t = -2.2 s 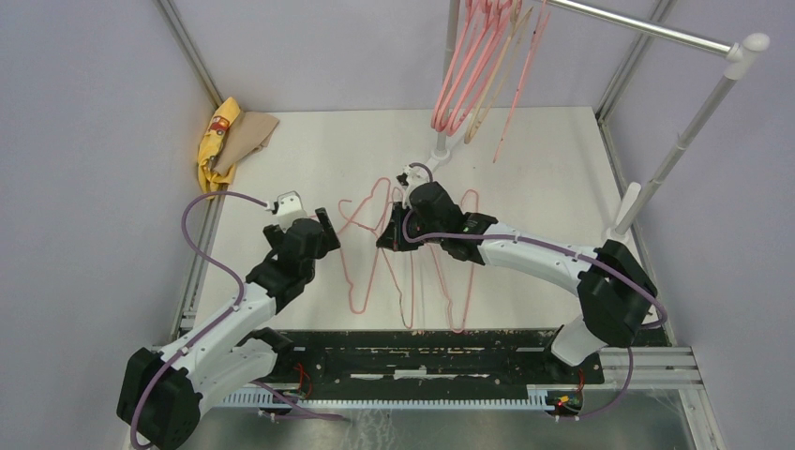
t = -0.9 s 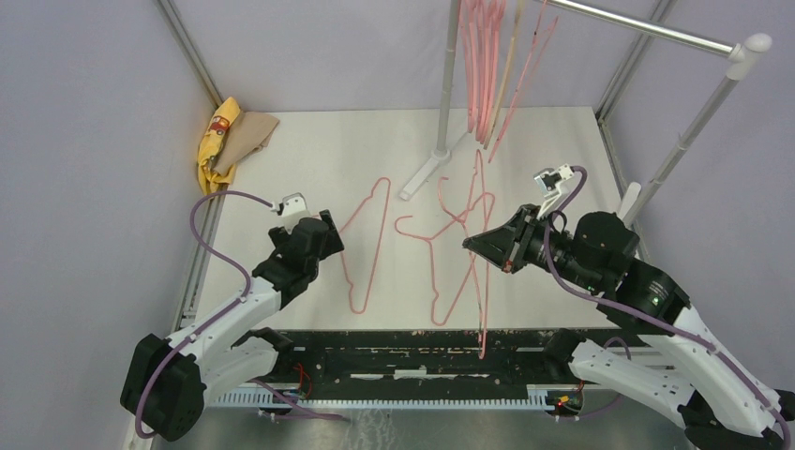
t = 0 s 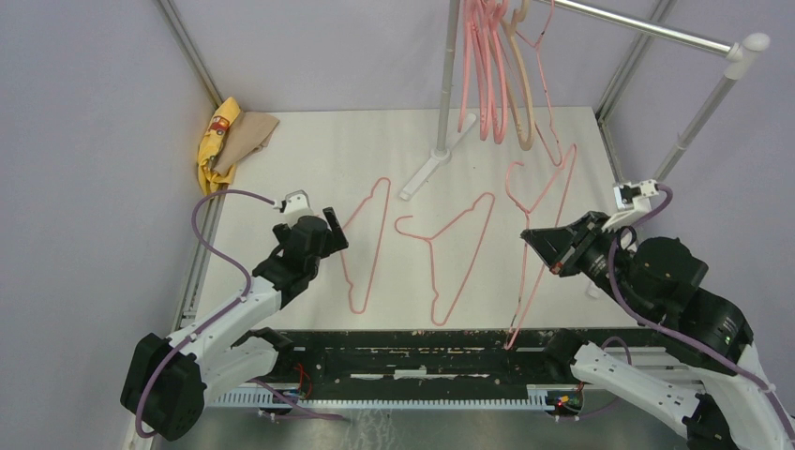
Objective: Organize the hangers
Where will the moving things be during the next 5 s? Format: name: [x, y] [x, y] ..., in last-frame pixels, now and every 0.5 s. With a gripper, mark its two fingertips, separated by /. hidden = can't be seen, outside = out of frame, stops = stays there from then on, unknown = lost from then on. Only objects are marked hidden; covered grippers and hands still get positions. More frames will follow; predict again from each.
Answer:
pink wire hanger with dark mark: [540, 236] [521, 197] [503, 164] [501, 136] [518, 99] [534, 82] [543, 87] [539, 100] [542, 115] [535, 105] [529, 99]
robot's right gripper: [523, 230]/[523, 230] [512, 174]/[512, 174] [479, 154]/[479, 154] [497, 112]/[497, 112] [531, 66]/[531, 66] [547, 50]/[547, 50] [546, 76]/[546, 76] [544, 92]/[544, 92] [550, 90]/[550, 90] [538, 86]/[538, 86] [537, 81]/[537, 81]

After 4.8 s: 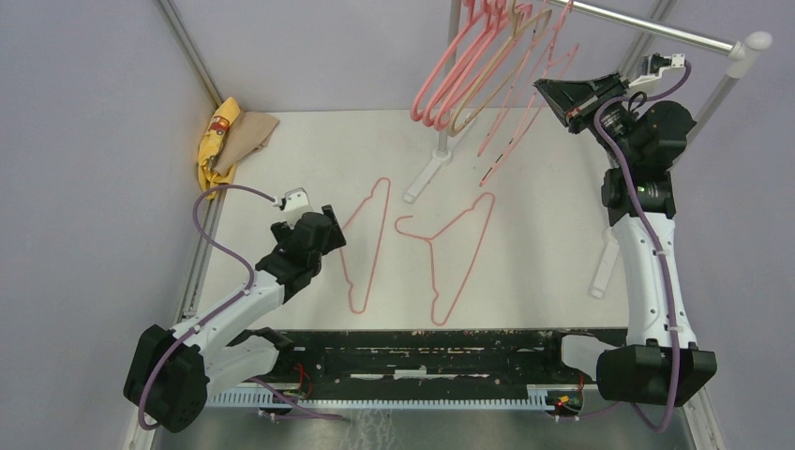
pink wire hanger with dark mark: [532, 106] [526, 90] [528, 83] [530, 76] [541, 76] [528, 76] [538, 75] [539, 74] [540, 73] [535, 71] [534, 70]
robot's right gripper: [539, 83]/[539, 83] [533, 69]/[533, 69] [537, 61]/[537, 61] [539, 54]/[539, 54] [538, 66]/[541, 80] [545, 123]/[562, 132] [453, 226]/[468, 225] [420, 250]/[434, 247] [423, 238]/[432, 237] [426, 245]/[433, 244] [427, 241]/[427, 241]

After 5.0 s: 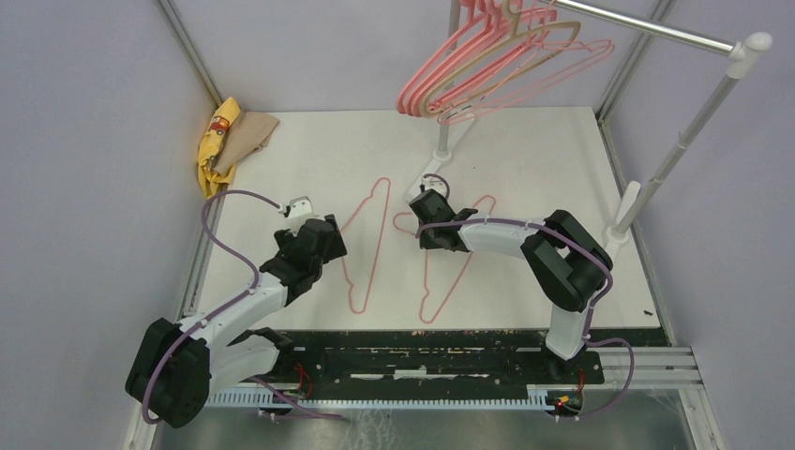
pink wire hanger: [447, 254] [446, 263] [442, 264] [440, 263] [439, 262] [437, 261] [433, 261] stops
robot's left gripper: [303, 249]/[335, 238] [332, 241]/[361, 233] [355, 238]/[380, 229] [358, 242]/[383, 232] [358, 240]/[383, 231] [359, 239]/[383, 230] [362, 245]/[388, 236] [371, 241]/[396, 233] [370, 241]/[395, 233] [368, 239]/[394, 231] [364, 247]/[390, 238]
robot's right gripper: [427, 241]/[427, 241] [426, 248]/[426, 248] [424, 250]/[424, 250] [420, 264]/[426, 263] [419, 262]/[421, 262] [421, 264]/[421, 264] [419, 260]/[419, 260] [418, 263]/[422, 262] [419, 274]/[429, 272] [417, 272]/[417, 272] [416, 270]/[416, 270]

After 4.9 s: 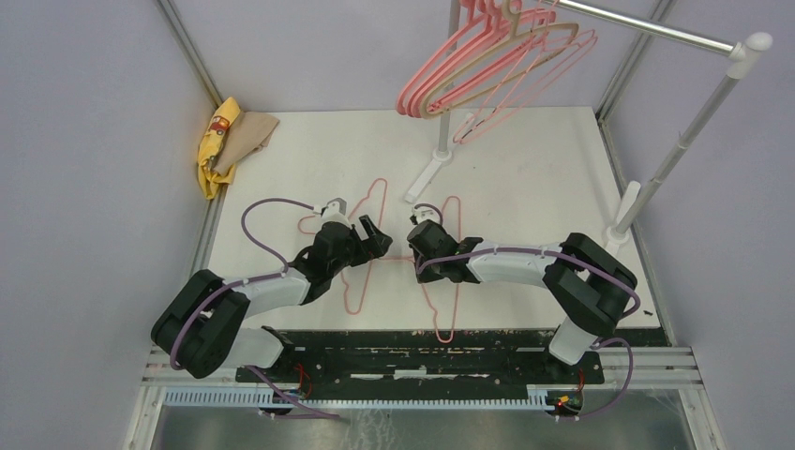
pink wire hanger: [434, 267] [429, 266] [430, 268] [432, 269] [426, 259] [418, 249] [423, 244] [477, 229] [533, 189] [580, 100] [600, 89]
robot's left gripper: [364, 247]/[390, 238] [365, 247]/[390, 239] [380, 239]/[392, 235] [395, 228]/[395, 228] [394, 212]/[394, 212] [389, 212]/[389, 212] [392, 215]/[394, 214] [364, 220]/[394, 213] [359, 233]/[390, 228] [357, 239]/[388, 234] [358, 241]/[389, 235]
robot's right gripper: [419, 273]/[419, 273] [413, 270]/[413, 270] [411, 272]/[411, 272] [415, 269]/[417, 269] [410, 270]/[430, 264] [416, 286]/[443, 279] [436, 289]/[436, 289] [481, 282]/[481, 282] [521, 249]/[521, 249] [540, 170]/[540, 170] [574, 141]/[574, 141]

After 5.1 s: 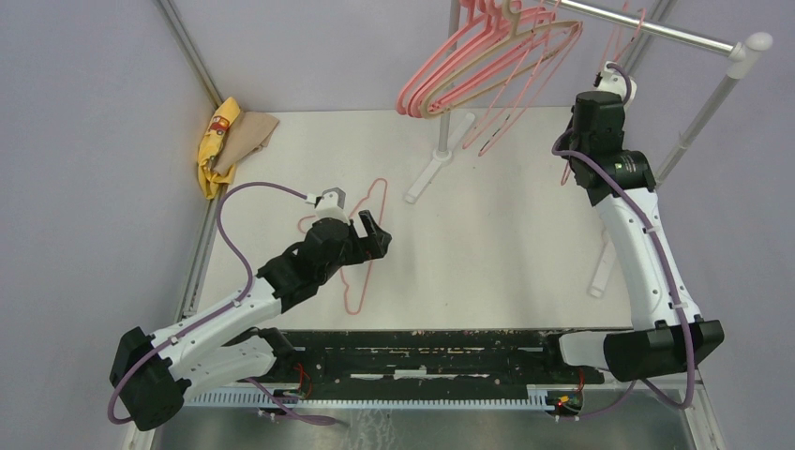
pink wire hanger with dark mark: [534, 78] [532, 75] [530, 75] [523, 79] [528, 81] [528, 81] [527, 83] [545, 86] [550, 87] [544, 87] [541, 87]
pink wire hanger: [602, 91] [609, 85] [591, 83] [562, 82] [553, 83] [561, 89] [557, 89] [569, 88] [570, 90] [564, 90] [560, 91]
robot's left gripper: [358, 241]/[389, 235] [358, 242]/[389, 237] [360, 244]/[391, 238] [361, 244]/[392, 239] [361, 244]/[392, 239] [360, 244]/[392, 239] [356, 244]/[388, 238] [339, 258]/[370, 249] [321, 260]/[352, 246] [306, 242]/[334, 226] [299, 236]/[325, 220]
robot's right gripper: [576, 140]/[576, 140] [582, 133]/[582, 133] [572, 130]/[572, 130] [546, 130]/[546, 130] [530, 126]/[530, 126] [536, 135]/[561, 138] [554, 143]/[584, 146] [499, 180]/[521, 175] [423, 230]/[442, 219] [417, 239]/[435, 229] [412, 247]/[429, 237]

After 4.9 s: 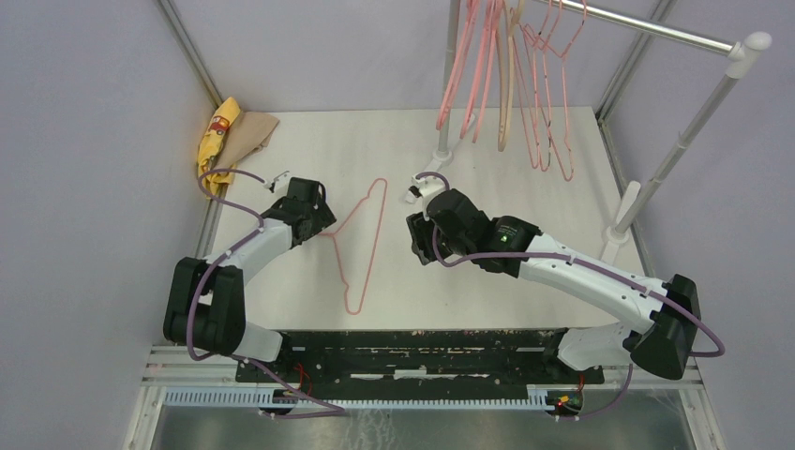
pink wire hanger: [353, 244] [353, 244] [353, 244] [345, 255] [342, 266] [352, 253] [360, 252] stops
robot's left gripper: [300, 235]/[326, 220] [293, 237]/[319, 221] [299, 231]/[316, 222] [306, 229]/[307, 228] [309, 228]/[309, 228] [317, 210]/[317, 210] [324, 209]/[324, 209] [322, 208]/[322, 208] [323, 209]/[323, 209] [329, 208]/[329, 208] [318, 217]/[336, 208]
robot's right gripper: [413, 248]/[430, 238] [410, 249]/[426, 239] [410, 255]/[427, 245] [416, 259]/[433, 250] [412, 266]/[426, 258] [384, 274]/[398, 267] [342, 284]/[357, 279] [330, 286]/[350, 279] [330, 283]/[350, 277] [332, 280]/[350, 275] [361, 268]/[380, 263]

